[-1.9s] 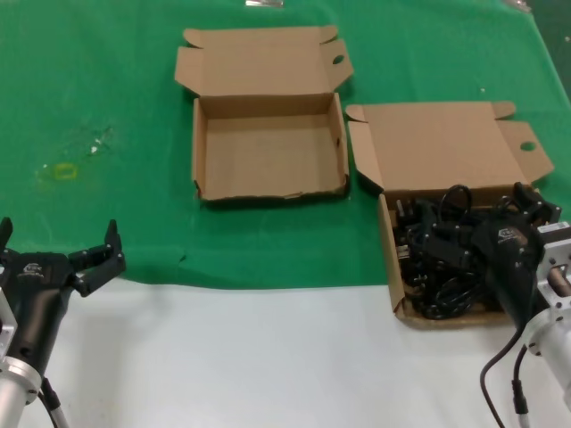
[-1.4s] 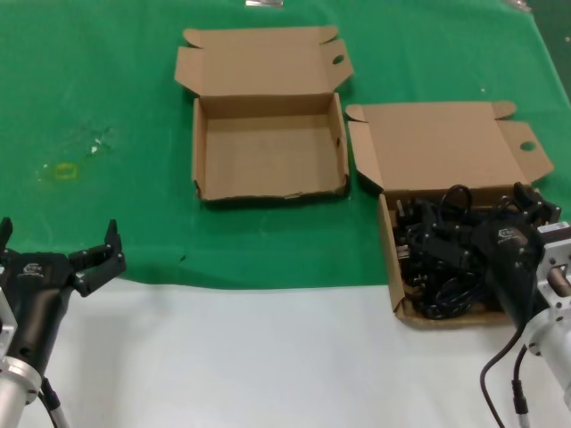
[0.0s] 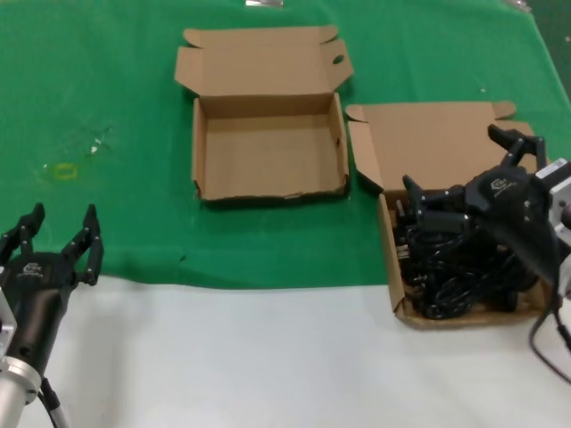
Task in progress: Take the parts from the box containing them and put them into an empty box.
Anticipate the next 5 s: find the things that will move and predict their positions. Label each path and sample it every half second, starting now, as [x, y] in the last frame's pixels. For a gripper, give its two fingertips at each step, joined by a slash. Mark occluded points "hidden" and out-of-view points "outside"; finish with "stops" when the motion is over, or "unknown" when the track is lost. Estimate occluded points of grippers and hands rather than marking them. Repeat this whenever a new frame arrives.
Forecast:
bundled black power cord: [464, 231] [464, 231] [464, 231] [464, 231] [464, 231] [464, 231] [463, 231] [464, 224] [440, 193] [400, 150] [338, 138]
robot's left gripper: [30, 217]/[89, 215] [51, 212]/[71, 212] [58, 212]/[65, 211] stops
robot's right gripper: [410, 180]/[490, 131] [413, 233]/[453, 145] [478, 278]/[466, 186] [508, 272]/[484, 186] [493, 259]/[475, 185] [479, 255]/[466, 206] [473, 246]/[467, 224] [472, 233]/[468, 220] [469, 204]/[466, 191] [413, 158]/[412, 145] [345, 149]/[344, 137]

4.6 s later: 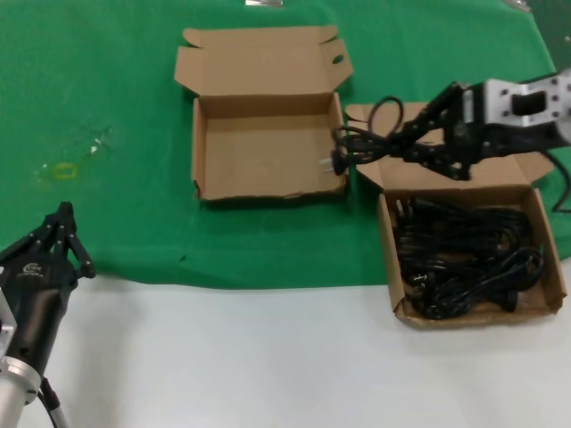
bundled black power cord: [392, 142] [325, 137] [280, 128] [280, 136] [280, 145] [279, 152] stops
robot's left gripper: [58, 211]/[65, 211] [58, 211]/[65, 211] [58, 211]/[65, 211] [58, 211]/[65, 211] [58, 211]/[65, 211] [58, 211]/[65, 211] [58, 211]/[65, 211] [52, 212]/[70, 212] [32, 216]/[88, 215] [15, 222]/[100, 220] [6, 226]/[106, 223]
robot's right gripper: [399, 154]/[398, 140] [331, 147]/[331, 135] [282, 137]/[281, 125] [273, 139]/[273, 128] [272, 138]/[272, 126] [270, 138]/[270, 117] [271, 149]/[271, 103] [269, 167]/[271, 98] [244, 205]/[267, 130] [246, 219]/[290, 153] [285, 218]/[347, 168]

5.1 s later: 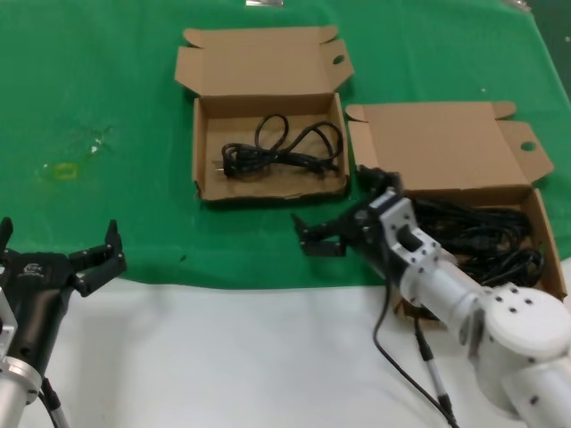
robot's right gripper: [297, 217]/[361, 171] [372, 212]/[450, 184] [426, 208]/[513, 190] stops

